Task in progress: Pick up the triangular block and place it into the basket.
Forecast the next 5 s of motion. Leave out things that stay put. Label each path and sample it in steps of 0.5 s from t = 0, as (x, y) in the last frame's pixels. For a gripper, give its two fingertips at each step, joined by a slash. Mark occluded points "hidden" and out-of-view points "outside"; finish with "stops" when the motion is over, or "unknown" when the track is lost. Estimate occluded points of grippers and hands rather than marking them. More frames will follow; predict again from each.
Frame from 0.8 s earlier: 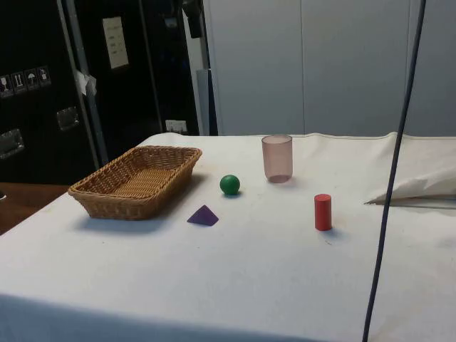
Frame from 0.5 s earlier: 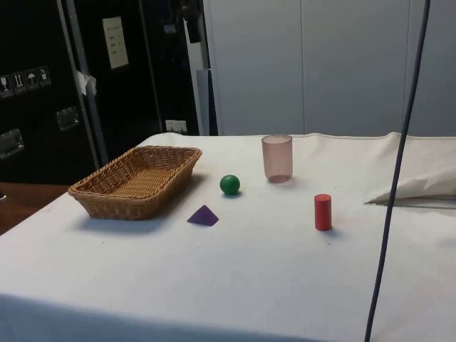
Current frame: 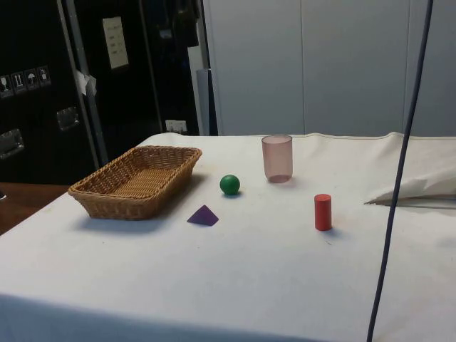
purple triangular block: (203, 217) (203, 217) (203, 217) (203, 217) (203, 217) (203, 217) (203, 217) (203, 217) (200, 210) (195, 200) (187, 188)
black robot gripper: (170, 61)/(192, 46) (172, 79)/(195, 63) (175, 108)/(198, 90) (179, 136)/(201, 116) (183, 163)/(204, 143) (187, 190)/(207, 170) (192, 203)/(207, 186) (197, 215)/(207, 203) (196, 214)/(204, 203) (191, 204)/(199, 193) (184, 192)/(192, 182)

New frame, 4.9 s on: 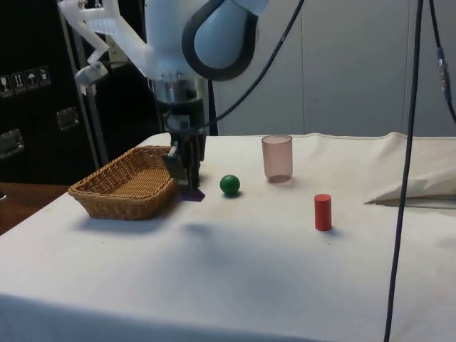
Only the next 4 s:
purple triangular block: (190, 192) (175, 176) (160, 160) (147, 148) (141, 155) (145, 172) (149, 179) stops
black robot gripper: (187, 195)/(195, 185) (172, 178)/(180, 169) (157, 162)/(165, 153) (143, 150)/(152, 142) (138, 158)/(146, 150) (141, 176)/(149, 166) (133, 177)/(151, 162) (126, 165)/(153, 150) (120, 150)/(155, 135)

